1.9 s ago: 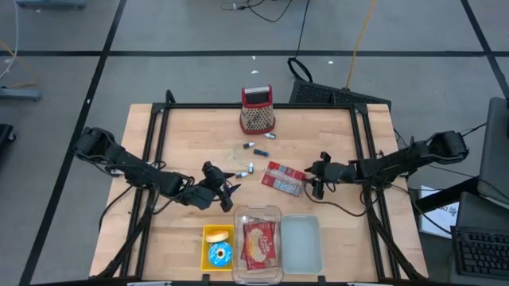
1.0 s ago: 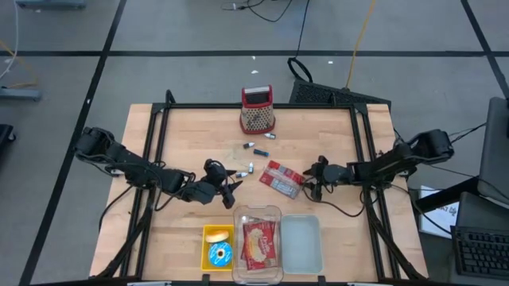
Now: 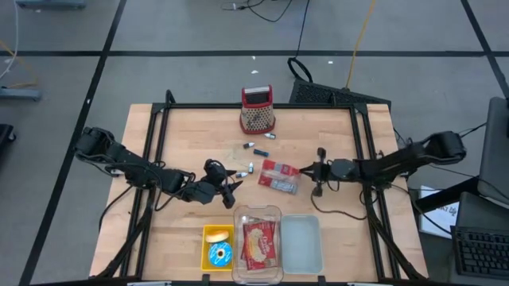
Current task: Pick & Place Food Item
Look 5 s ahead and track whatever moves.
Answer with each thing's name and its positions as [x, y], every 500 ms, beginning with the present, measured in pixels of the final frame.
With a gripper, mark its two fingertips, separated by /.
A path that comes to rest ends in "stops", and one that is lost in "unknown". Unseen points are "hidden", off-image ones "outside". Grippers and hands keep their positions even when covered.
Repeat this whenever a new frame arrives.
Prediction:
red snack packet: [279, 176] [276, 180] [277, 182] [277, 183] [277, 183] [277, 183] [245, 193] [255, 212] [257, 222] [257, 228] [257, 232]
robot's left gripper: [237, 172]/[243, 181] [246, 171]/[251, 179] [253, 175]/[256, 183] [255, 171]/[258, 178] [259, 172]/[262, 180] [261, 177]/[261, 178] [250, 186]/[250, 186] [248, 209]/[248, 209] [252, 222]/[252, 222] [250, 232]/[250, 232] [254, 241]/[254, 242]
robot's right gripper: [297, 169]/[297, 169] [297, 172]/[297, 172] [297, 173]/[297, 173] [297, 173]/[297, 173] [297, 173]/[297, 173] [297, 174]/[297, 174] [298, 169]/[299, 165] [298, 166]/[302, 158] stops

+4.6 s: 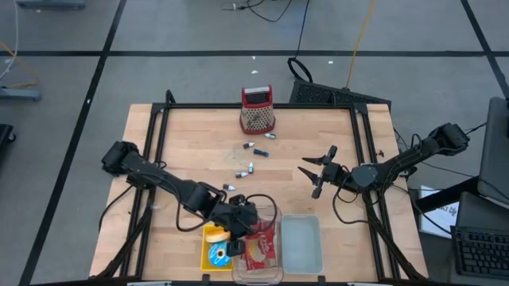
small white-tipped bottle with dark base: [228, 188] [228, 188] [228, 188] hidden hidden [228, 188] [228, 188] [228, 188] [229, 188] [237, 183] [246, 178]
robot's left gripper: [251, 232]/[251, 232] [253, 243]/[253, 243] [257, 246]/[257, 249] [261, 231]/[259, 243] [248, 197]/[245, 211] [225, 181]/[226, 192] [223, 177]/[224, 188] [227, 183]/[227, 193] [229, 183]/[229, 193] [229, 186]/[229, 190] [240, 177]/[240, 181]

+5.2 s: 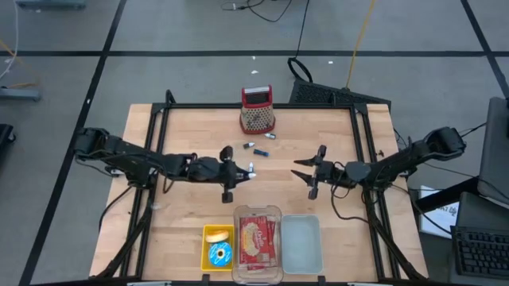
small white-tipped bottle with dark base: [250, 176] [252, 174] [255, 173] [257, 174] [258, 174] [258, 174] [258, 174] [259, 176] [278, 210] [296, 235] [298, 237]
robot's left gripper: [249, 173]/[250, 178] [254, 170]/[255, 175] [255, 171]/[255, 176] [257, 172]/[257, 177] [260, 173]/[260, 178] [259, 172]/[260, 178] [259, 173]/[260, 178] [258, 171]/[259, 187] [249, 168]/[249, 187] stops
robot's right gripper: [291, 169]/[293, 162] [268, 179]/[270, 165] [259, 176]/[260, 164] [259, 177]/[260, 166] [259, 176]/[260, 168] [259, 174]/[259, 171] [259, 174]/[260, 171] [260, 174]/[260, 171] [279, 209]/[277, 207] [300, 238]/[298, 235] [299, 238]/[297, 235]

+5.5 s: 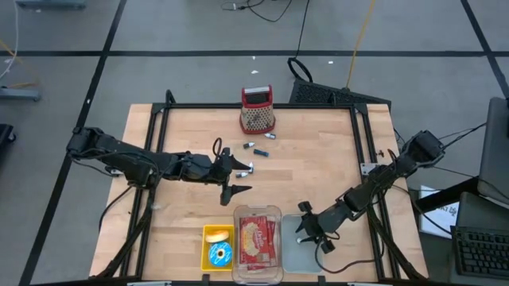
small white-tipped bottle with dark base: [242, 175] hidden [242, 175] [242, 175] [242, 175] [241, 174] [241, 174] [246, 184] [252, 195] [257, 205] [262, 211]
robot's left gripper: [251, 168]/[252, 187] [251, 174]/[253, 191] [237, 168]/[241, 184] [236, 165]/[239, 180] [237, 170]/[240, 183] [239, 174]/[240, 180] [239, 173]/[240, 176] [254, 181]/[254, 186] [257, 204]/[257, 208] [258, 205]/[257, 209] [262, 211]/[262, 215]
robot's right gripper: [300, 241]/[295, 233] [299, 232]/[295, 223] [294, 218]/[291, 210] [294, 218]/[291, 209] [294, 218]/[291, 209] [294, 218]/[291, 209] [294, 218]/[291, 209] [290, 218]/[288, 209] [272, 211]/[272, 204] [266, 212]/[266, 201] [265, 211]/[265, 200]

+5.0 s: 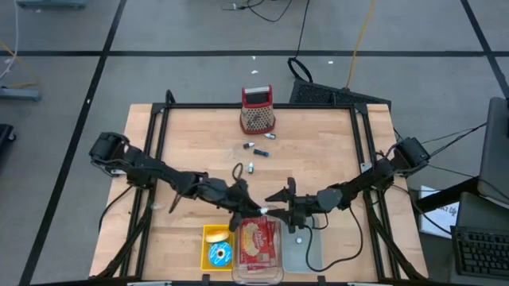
small white-tipped bottle with dark base: [262, 211] [263, 211] [264, 211] [264, 211] [266, 212] [275, 216] [298, 225] [302, 226] [293, 233] [290, 238] [289, 240]
robot's left gripper: [262, 211]/[262, 215] [266, 211]/[265, 214] [265, 211]/[265, 214] [265, 211]/[265, 214] [268, 207]/[266, 217] [262, 182]/[261, 197] [257, 169]/[261, 183] [257, 171]/[262, 185] [257, 172]/[262, 186] [256, 170]/[262, 184] [247, 162]/[256, 171]
robot's right gripper: [265, 211]/[265, 200] [266, 216]/[266, 206] [266, 214]/[266, 208] [266, 213]/[266, 209] [266, 212]/[266, 210] [280, 217]/[279, 214] [301, 225]/[300, 223] [304, 227]/[303, 223] [302, 230]/[300, 224] [302, 226]/[300, 221] [302, 221]/[300, 215]

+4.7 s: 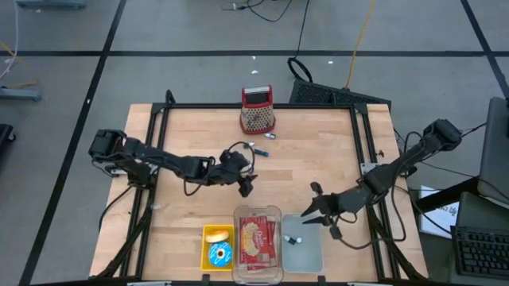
small white-tipped bottle with dark base: [251, 168] hidden hidden hidden hidden [254, 166] hidden [256, 164] [257, 166] [261, 177] [263, 203]
robot's left gripper: [250, 164]/[257, 175] [245, 164]/[255, 172] [243, 163]/[253, 170] [243, 164]/[250, 169] [246, 164]/[249, 167] [248, 172]/[249, 174] [254, 164]/[259, 173] [253, 164]/[257, 171] [254, 166]/[256, 168] [259, 176]/[260, 180] [261, 203]/[261, 208]
robot's right gripper: [303, 222]/[301, 217] [301, 220]/[299, 214] [301, 220]/[299, 215] [301, 220]/[299, 214] [301, 220]/[299, 215] [301, 220]/[299, 215] [301, 220]/[299, 215] [301, 220]/[299, 215] [301, 220]/[299, 215] [298, 219]/[296, 214] [278, 212]/[277, 203]

